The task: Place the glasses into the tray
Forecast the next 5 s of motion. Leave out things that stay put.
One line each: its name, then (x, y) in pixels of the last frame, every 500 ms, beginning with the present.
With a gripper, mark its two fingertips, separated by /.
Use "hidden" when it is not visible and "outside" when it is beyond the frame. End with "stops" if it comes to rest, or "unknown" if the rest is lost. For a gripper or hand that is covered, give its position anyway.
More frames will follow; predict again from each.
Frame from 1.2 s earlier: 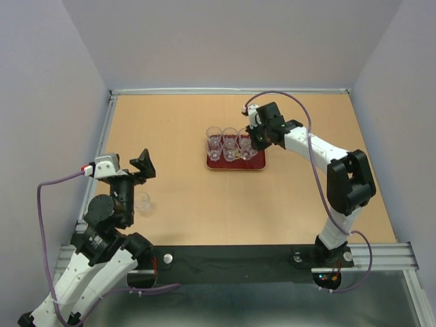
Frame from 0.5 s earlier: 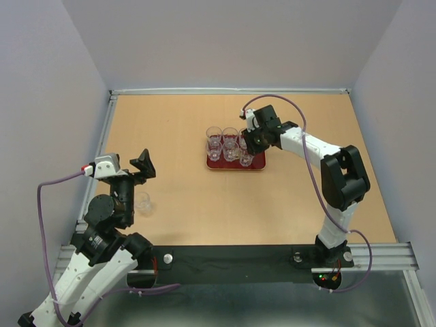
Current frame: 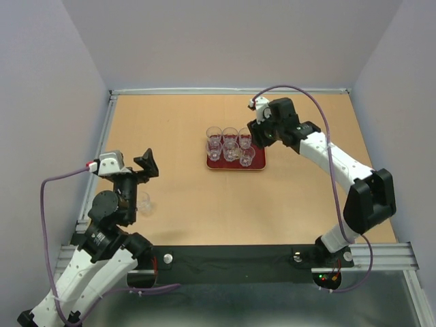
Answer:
clear glass: (143, 203) (143, 203) (143, 203) (143, 203) (143, 203) (144, 200) (169, 183) (229, 154) (256, 145) (265, 142) (263, 144)
robot's left gripper: (122, 152)/(150, 148) (153, 158)/(176, 151) (150, 184)/(167, 169) (141, 186)/(152, 173) (141, 192)/(151, 181) (148, 190)/(148, 190) (170, 176)/(170, 176) (229, 152)/(229, 152) (261, 141)/(261, 141) (271, 139)/(271, 139) (269, 143)/(269, 143)
robot's right gripper: (253, 142)/(262, 135) (278, 160)/(287, 153) (283, 158)/(292, 152) (284, 157)/(294, 151) (285, 157)/(294, 151) (285, 156)/(295, 150) (286, 155)/(296, 149) (291, 154)/(302, 147) (300, 150)/(313, 145) stops

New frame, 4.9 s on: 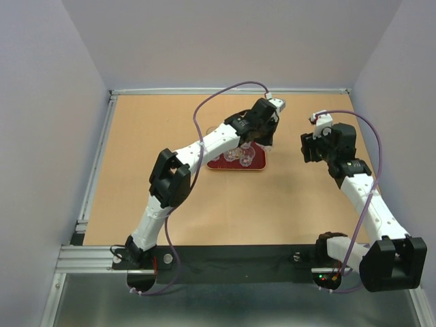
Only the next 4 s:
robot's left gripper: (271, 141)/(271, 141) (265, 146)/(265, 146) (263, 146)/(264, 147) (261, 146)/(266, 148) (264, 141)/(274, 146) (232, 123)/(253, 131) (152, 138)/(179, 140) (135, 150)/(163, 148) (133, 149)/(160, 147)
robot's right gripper: (302, 149)/(316, 143) (302, 148)/(316, 143) (302, 148)/(316, 143) (302, 148)/(316, 143) (303, 148)/(316, 143) (302, 150)/(320, 144) (305, 148)/(329, 141) (313, 145)/(339, 143) (325, 141)/(351, 147)

